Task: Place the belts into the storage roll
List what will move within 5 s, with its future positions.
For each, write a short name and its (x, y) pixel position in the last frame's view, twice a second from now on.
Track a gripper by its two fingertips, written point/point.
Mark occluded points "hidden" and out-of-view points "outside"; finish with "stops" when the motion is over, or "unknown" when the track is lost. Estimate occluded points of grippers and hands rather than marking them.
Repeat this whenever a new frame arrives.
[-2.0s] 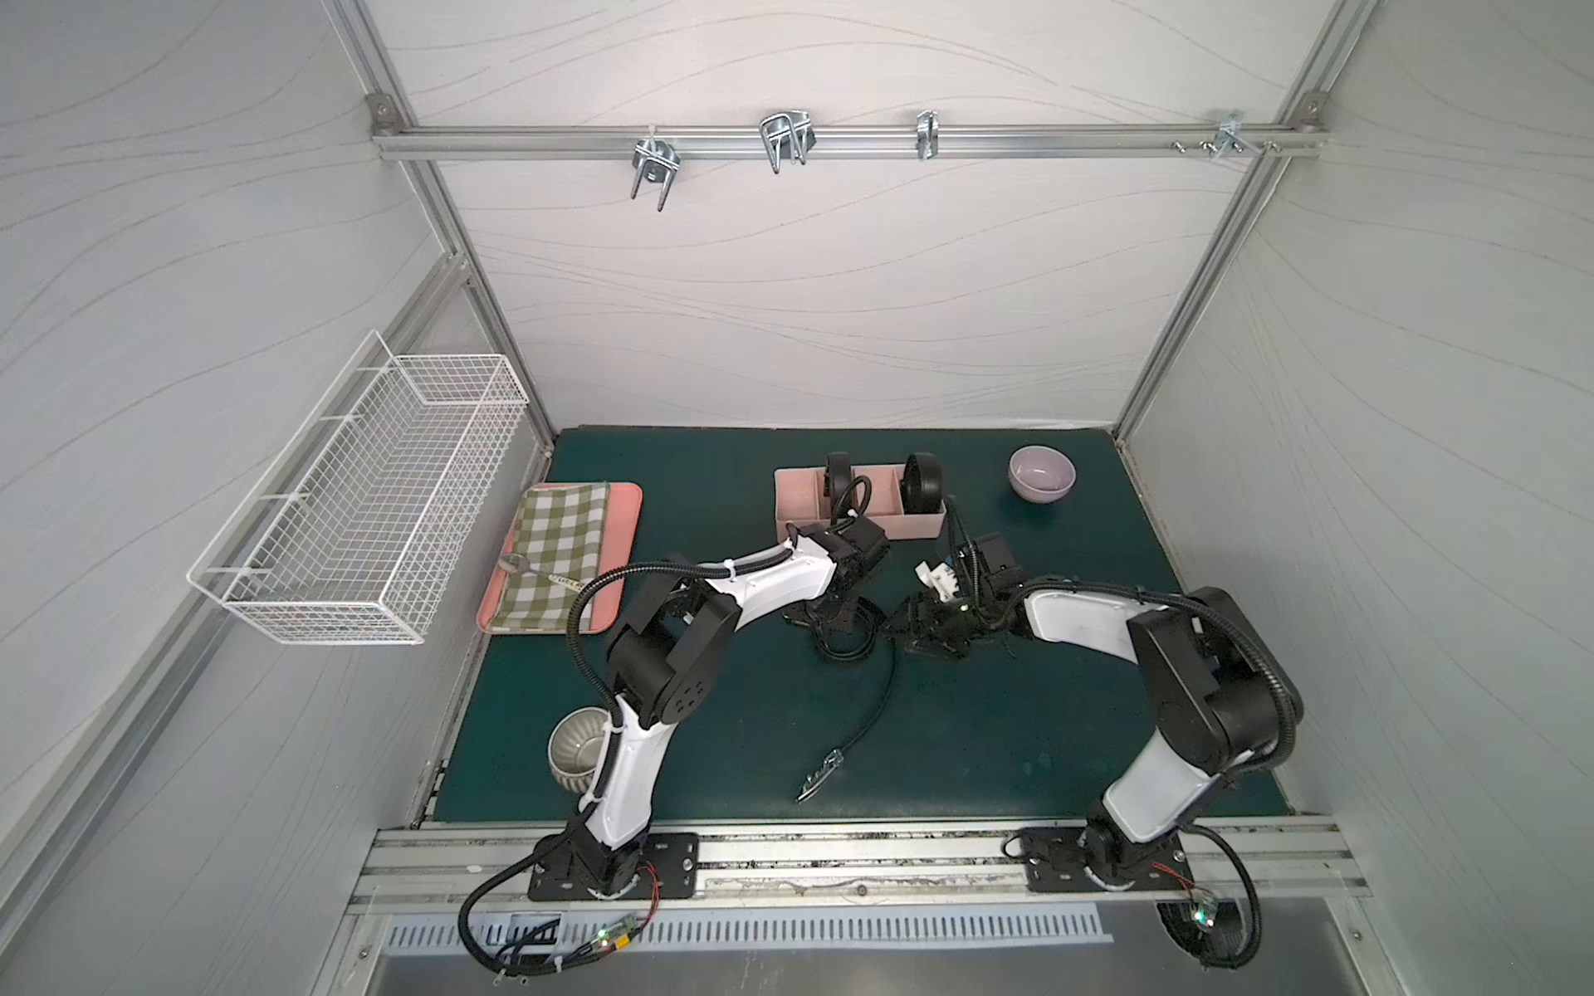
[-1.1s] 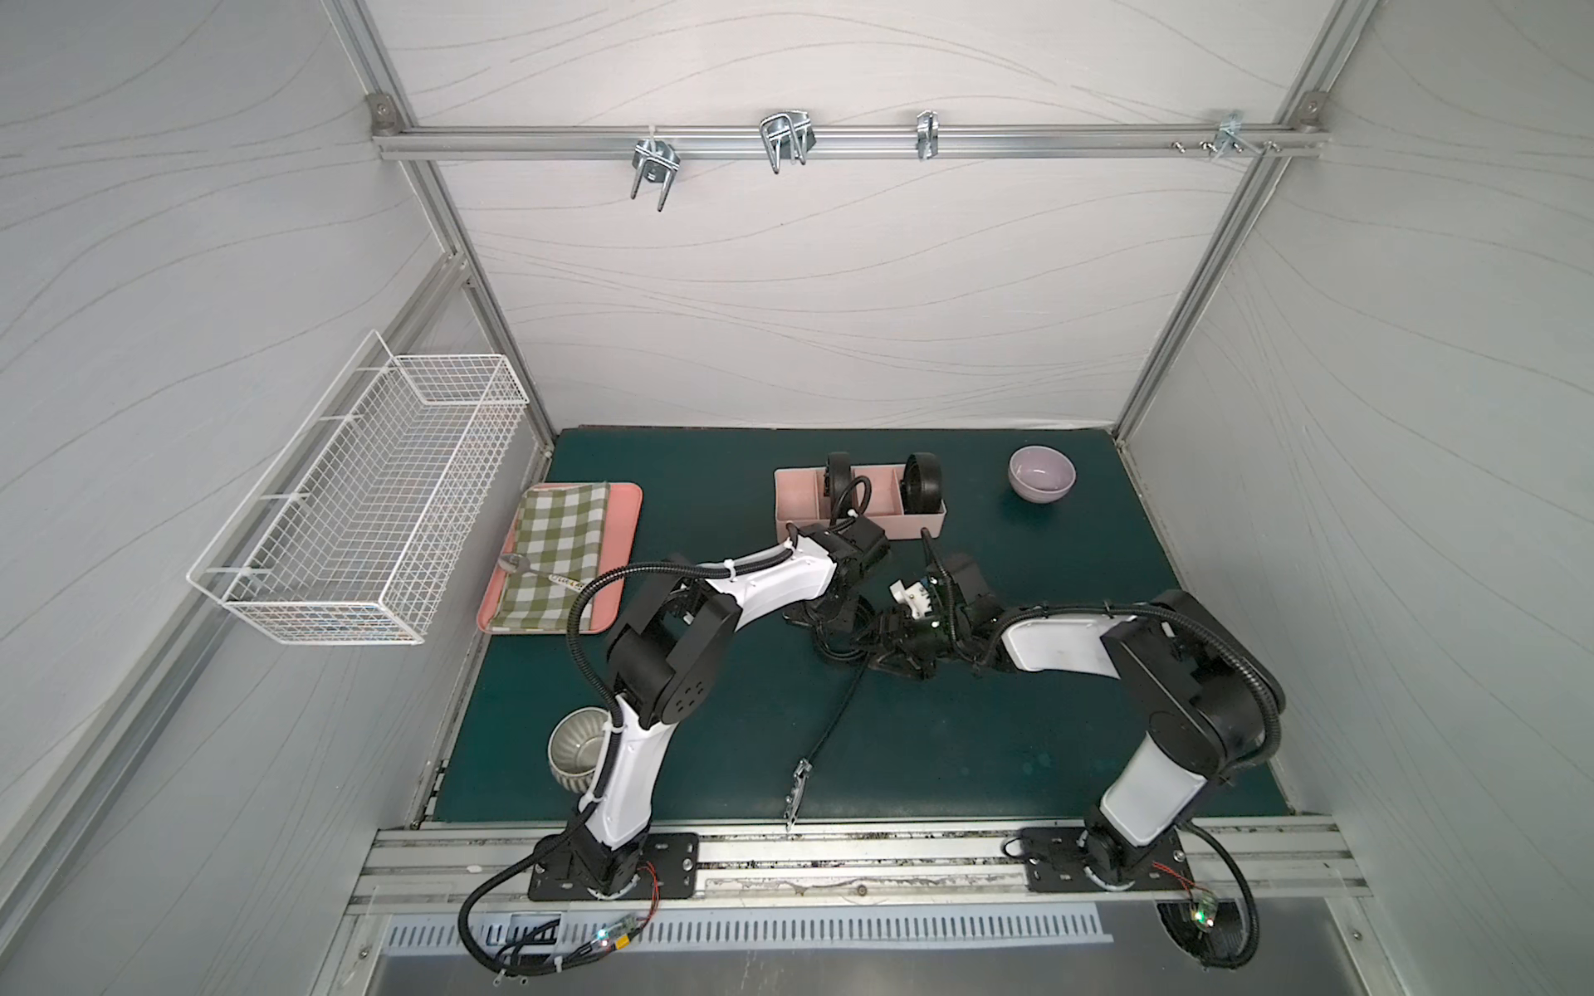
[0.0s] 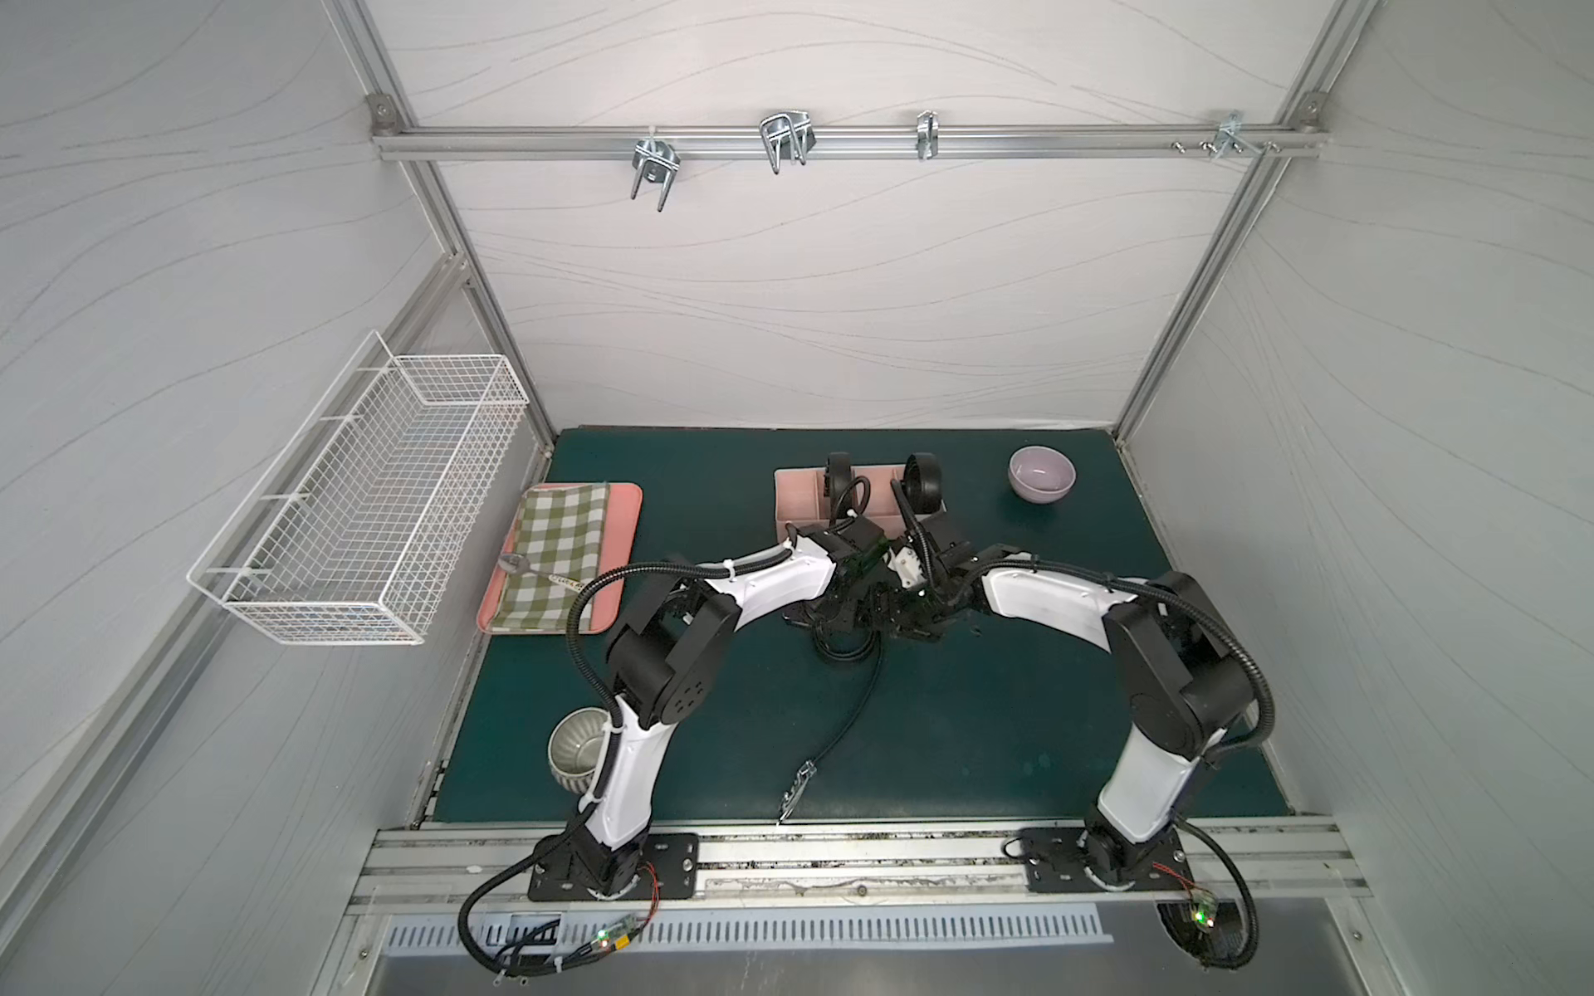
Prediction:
black belt with silver buckle: (847, 675) (847, 675) (843, 675) (839, 678) (836, 679) (832, 680) (835, 678) (847, 678) (862, 695) stops
left gripper: (829, 635)/(844, 625) (829, 635)/(844, 625) (829, 635)/(844, 625) (829, 636)/(844, 626) (828, 639)/(842, 629) (827, 643)/(842, 633) (817, 642)/(834, 622) (802, 637)/(810, 598) (820, 667)/(828, 634) (832, 684)/(844, 654) (840, 694)/(855, 666)
right gripper: (874, 635)/(869, 618) (872, 646)/(867, 629) (868, 657)/(863, 639) (862, 670)/(858, 651) (855, 672)/(852, 654) (853, 672)/(850, 655) (867, 669)/(865, 652) (886, 662)/(883, 648) (897, 670)/(892, 657) stops

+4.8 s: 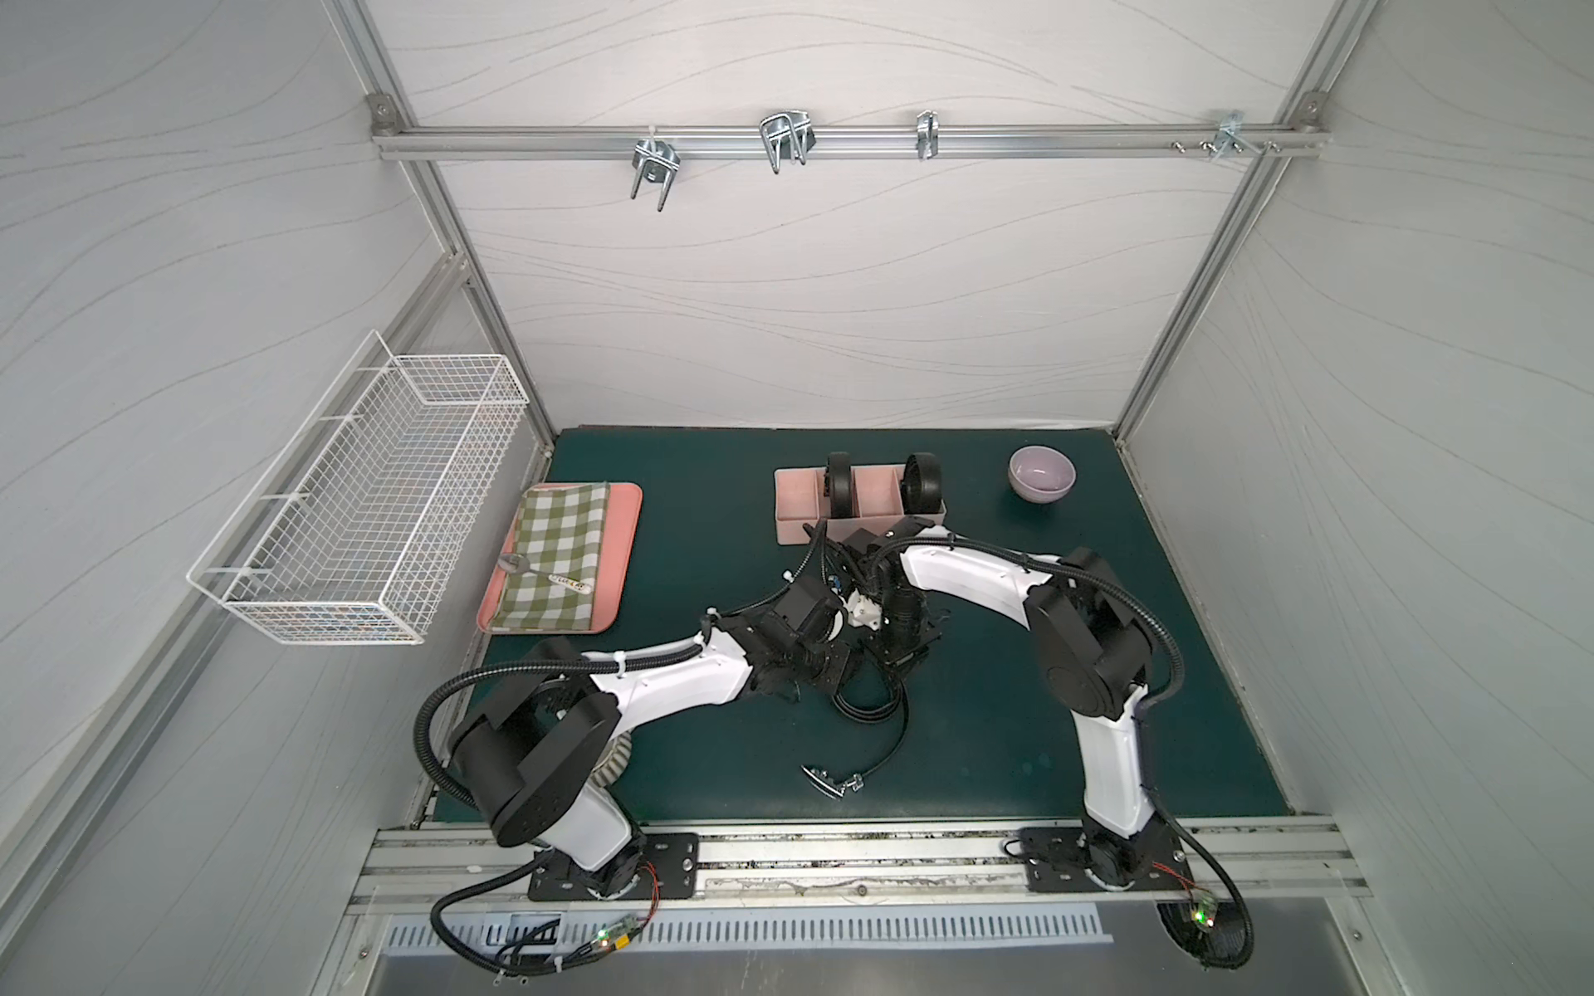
right gripper: (897, 680)/(892, 667) (899, 680)/(892, 667) (913, 680)/(897, 661) (918, 680)/(899, 656) (891, 684)/(886, 662) (886, 692)/(883, 670) (880, 692)/(878, 672) (875, 698)/(873, 678) stops

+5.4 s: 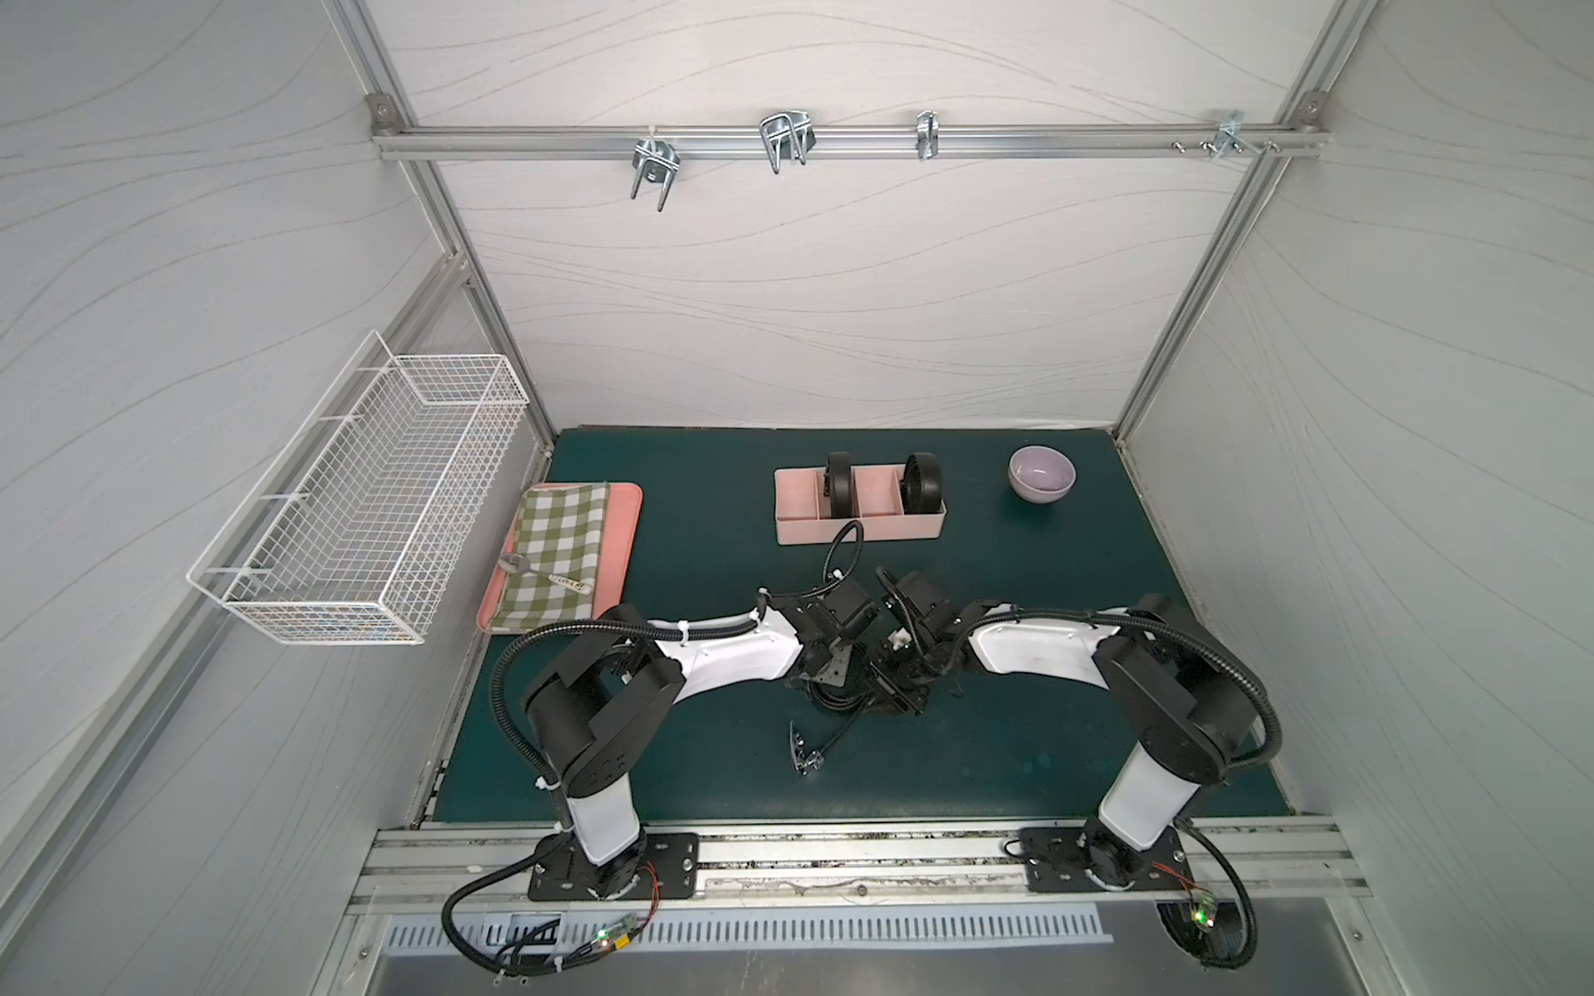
black belt with silver buckle: (834, 697) (841, 692) (867, 671) (891, 661) (899, 668) (899, 672) (894, 674) (889, 657) (889, 646) (881, 640) (872, 640)
left gripper: (832, 690)/(847, 670) (819, 676)/(833, 643) (820, 671)/(830, 633) (846, 685)/(857, 654) (872, 676)/(883, 642) (877, 670)/(892, 640) (877, 672)/(892, 642) (879, 672)/(894, 642) (879, 664)/(893, 632) stops
right gripper: (867, 705)/(862, 687) (874, 691)/(870, 675) (892, 668)/(887, 652) (912, 668)/(904, 650) (922, 678)/(914, 660) (924, 682)/(916, 665) (918, 681)/(911, 663) (907, 669)/(904, 635) (906, 665)/(904, 630) (895, 664)/(895, 630) (882, 662)/(884, 630)

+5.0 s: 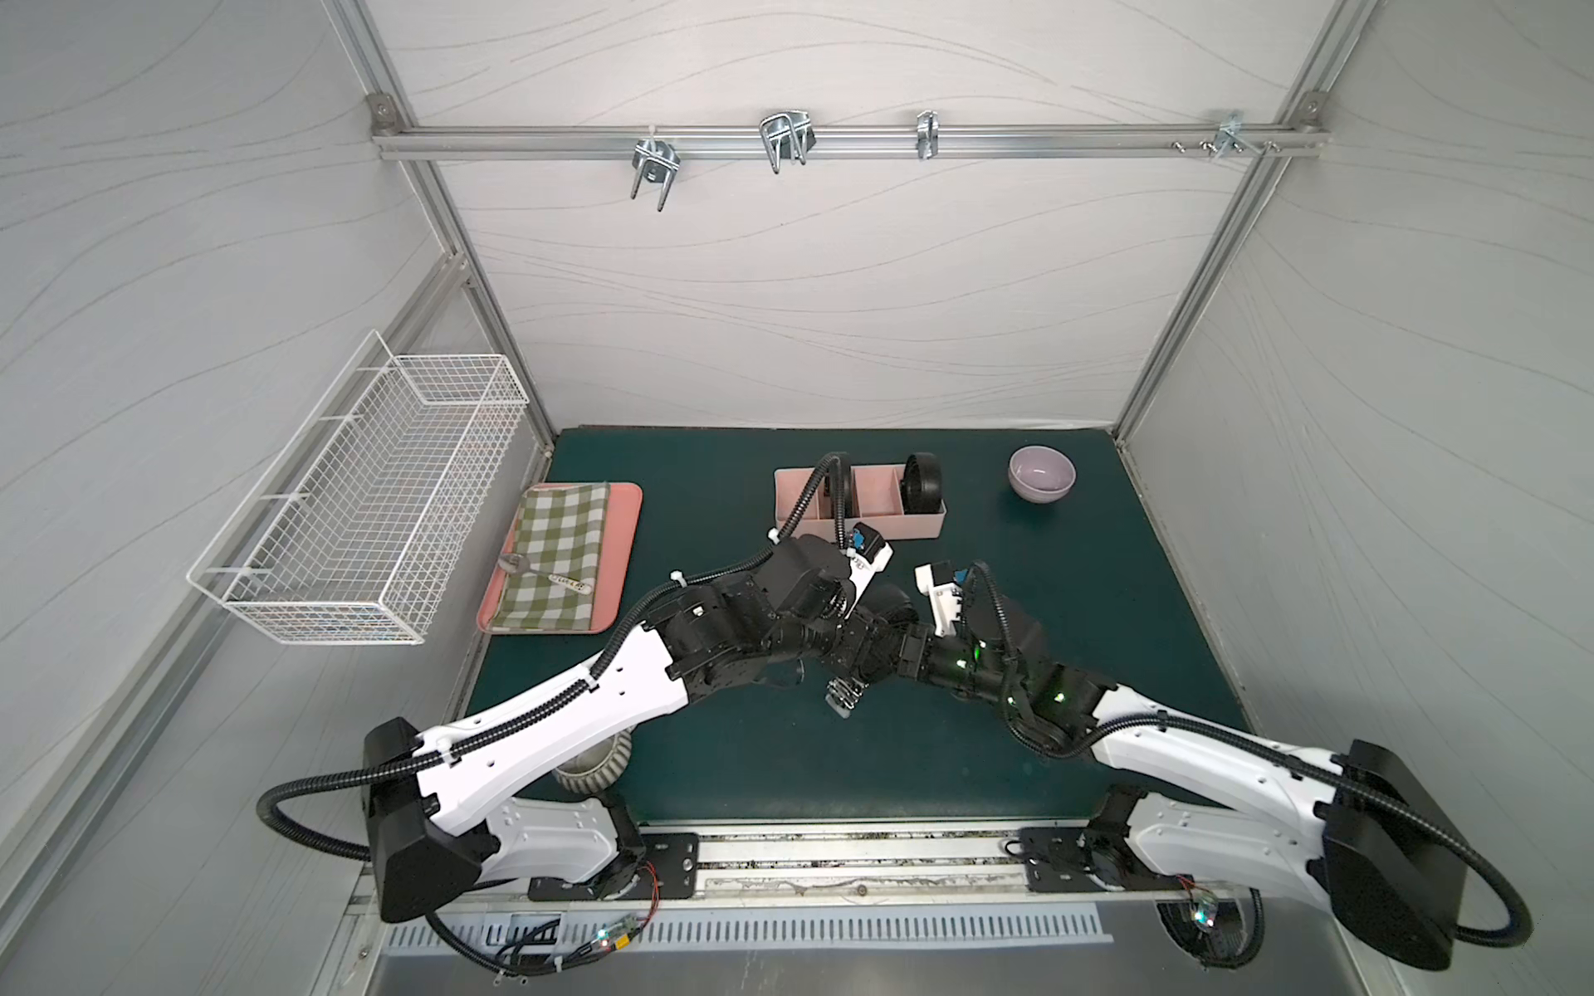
black belt with silver buckle: (872, 640) (886, 642) (915, 650) (923, 659) (924, 665) (921, 668) (911, 666) (884, 650) (834, 608) (792, 523) (790, 481)
left gripper: (867, 667)/(884, 630) (877, 690)/(900, 652) (865, 695)/(888, 659) (877, 692)/(898, 657) (893, 690)/(913, 655) (896, 690)/(916, 655) (890, 686)/(911, 652) (872, 670)/(894, 637) (822, 630)/(844, 615) (780, 540)/(802, 538) (780, 498)/(800, 498)
right gripper: (882, 662)/(884, 630) (902, 666)/(902, 634) (924, 675)/(921, 645) (928, 684)/(924, 654) (927, 690)/(924, 660) (926, 693)/(924, 663) (928, 693)/(923, 662) (947, 687)/(932, 647) (969, 665)/(959, 618) (951, 665)/(939, 622) (947, 670)/(934, 627)

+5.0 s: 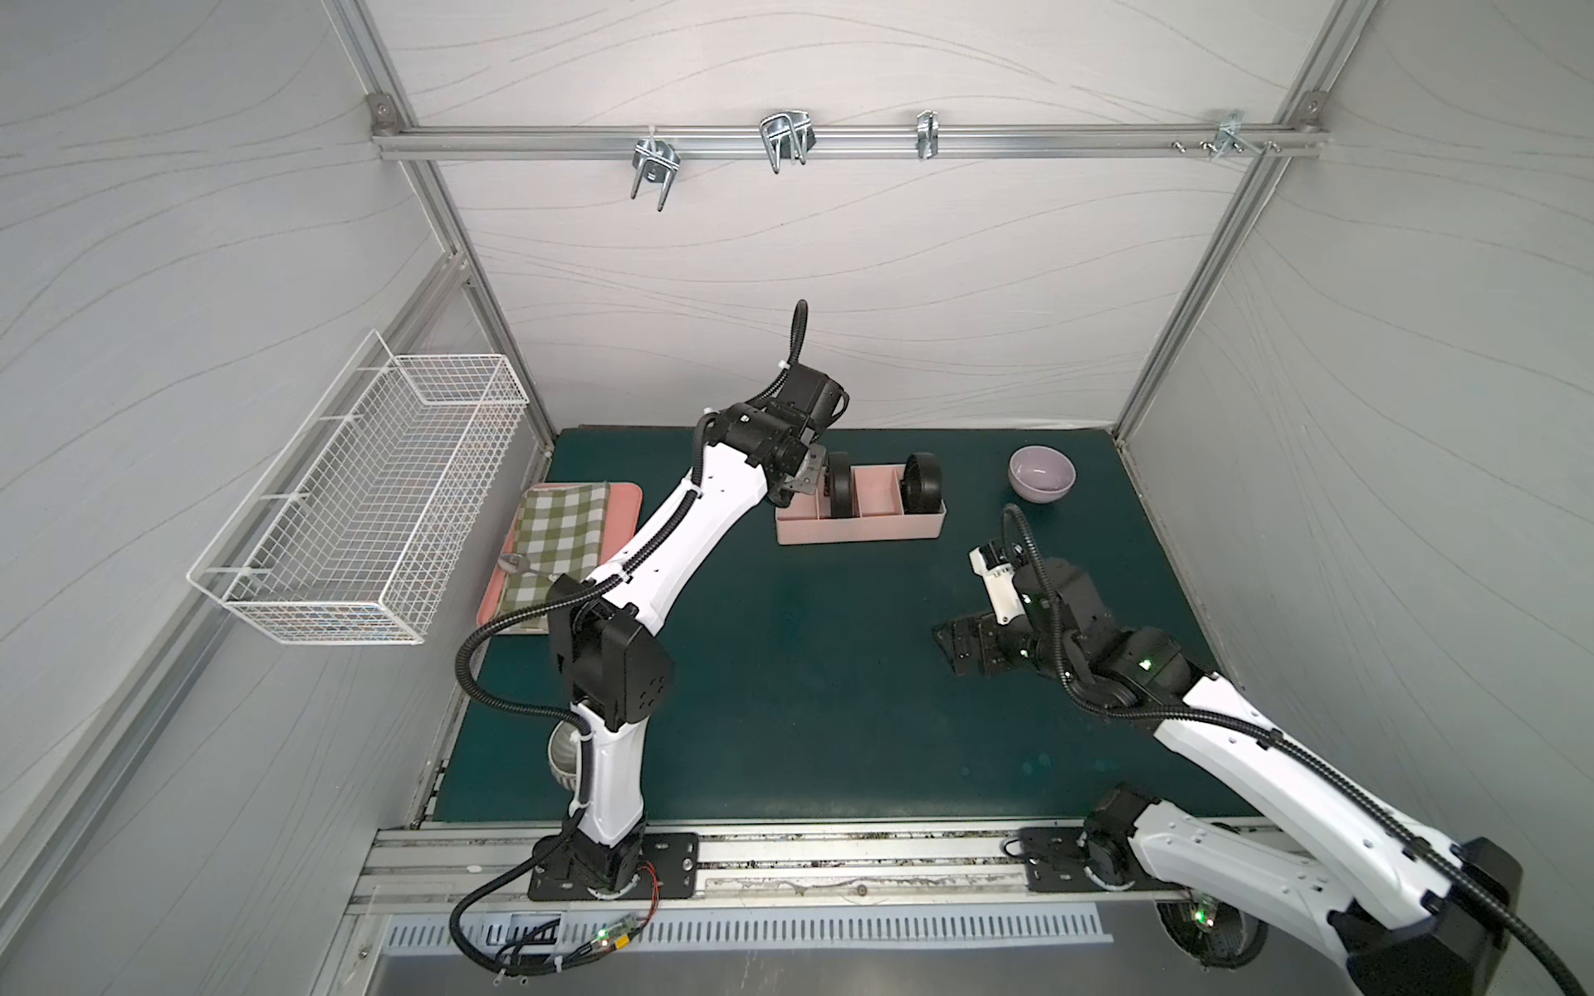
left gripper: (780, 498)/(800, 498) (780, 500)/(800, 500) (780, 501)/(800, 501) (781, 502)/(801, 502) (782, 503)/(802, 503) (783, 504)/(805, 504) (776, 497)/(794, 489) (753, 476)/(755, 446) (708, 513)/(702, 474) (668, 595)/(665, 560) (683, 604)/(679, 568)
right gripper: (947, 670)/(934, 627) (953, 666)/(940, 623) (955, 662)/(942, 621) (956, 659)/(943, 619) (956, 656)/(944, 617) (957, 655)/(945, 615) (962, 648)/(950, 608) (971, 630)/(960, 591) (1018, 606)/(1012, 567) (1071, 597)/(1073, 559) (1034, 616)/(1038, 575)

